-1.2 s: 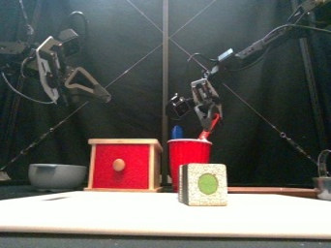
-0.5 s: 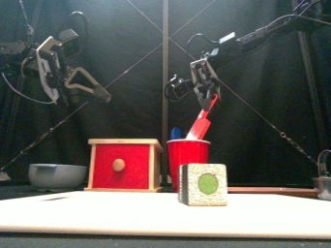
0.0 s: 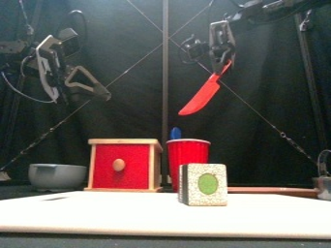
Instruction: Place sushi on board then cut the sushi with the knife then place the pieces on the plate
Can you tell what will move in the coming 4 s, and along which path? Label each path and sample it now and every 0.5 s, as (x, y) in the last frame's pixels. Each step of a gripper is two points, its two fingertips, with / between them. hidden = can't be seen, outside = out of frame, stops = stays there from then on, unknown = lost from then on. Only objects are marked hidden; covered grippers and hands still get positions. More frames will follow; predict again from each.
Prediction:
red plastic knife: (204, 94) (205, 88) (206, 83) (206, 82) (201, 99) (194, 107) (193, 109) stops
left gripper: (110, 96)/(108, 98) (111, 87)/(109, 90) (113, 78)/(111, 81) (114, 71)/(114, 78) (118, 75)/(124, 96) (141, 91)/(142, 110) (151, 102)/(147, 117) (153, 112)/(149, 121) (156, 123)/(153, 127)
right gripper: (217, 74)/(222, 73) (225, 73)/(229, 73) (233, 71)/(236, 73) (239, 74)/(241, 77) (236, 89)/(238, 92) (229, 95)/(232, 98) (228, 97)/(231, 99) stops

